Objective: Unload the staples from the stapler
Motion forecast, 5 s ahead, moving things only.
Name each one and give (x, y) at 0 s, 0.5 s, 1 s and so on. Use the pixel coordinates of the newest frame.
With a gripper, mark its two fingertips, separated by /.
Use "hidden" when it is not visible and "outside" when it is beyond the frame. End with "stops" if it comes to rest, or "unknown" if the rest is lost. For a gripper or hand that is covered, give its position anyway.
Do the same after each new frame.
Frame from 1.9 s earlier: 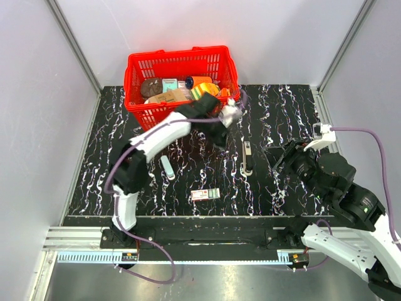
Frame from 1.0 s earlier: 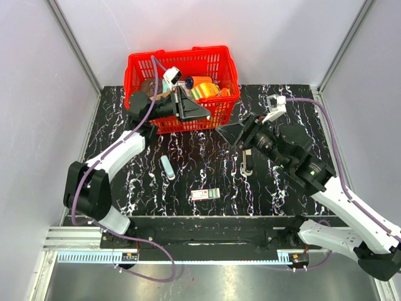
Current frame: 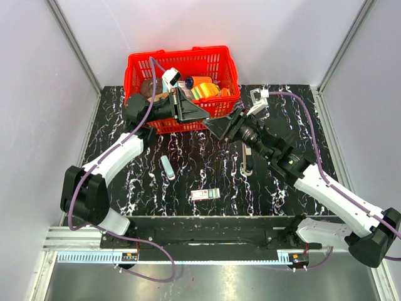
small strip of staples: (207, 119) (207, 119) (207, 119) (208, 120) (214, 133) (226, 176) hidden hidden hidden hidden hidden
left gripper: (208, 118)/(210, 114) (208, 118)/(210, 114) (208, 118)/(210, 114) (209, 118)/(210, 115) (205, 122)/(207, 118) (193, 136)/(196, 133) (185, 157)/(189, 154) (186, 159)/(190, 157) stops
right gripper: (213, 133)/(202, 121) (208, 126)/(204, 119) (207, 123)/(205, 119) (207, 122)/(207, 119) (214, 137)/(214, 134) (224, 181)/(223, 178) (213, 197)/(211, 194) stops

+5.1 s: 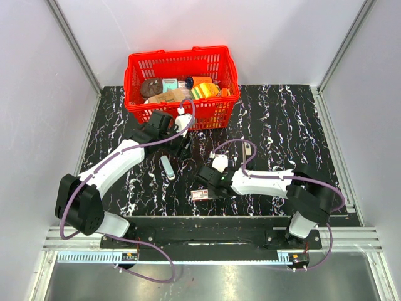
left gripper: (186, 159)/(190, 157) (186, 159)/(190, 157) (186, 161)/(190, 158) (182, 177)/(187, 174) (183, 192)/(189, 189) (184, 196)/(190, 192) (186, 197)/(192, 193) (187, 197)/(192, 193) (187, 197)/(192, 193) (186, 197)/(191, 192) (185, 194)/(190, 190)
right gripper: (212, 196)/(211, 193) (213, 196)/(211, 193) (214, 194)/(212, 191) (228, 194)/(226, 191) (223, 193)/(222, 190) (222, 194)/(221, 190) (221, 195)/(220, 191) (218, 196)/(217, 192) (214, 196)/(213, 193) (211, 196)/(210, 193) (211, 195)/(209, 191)

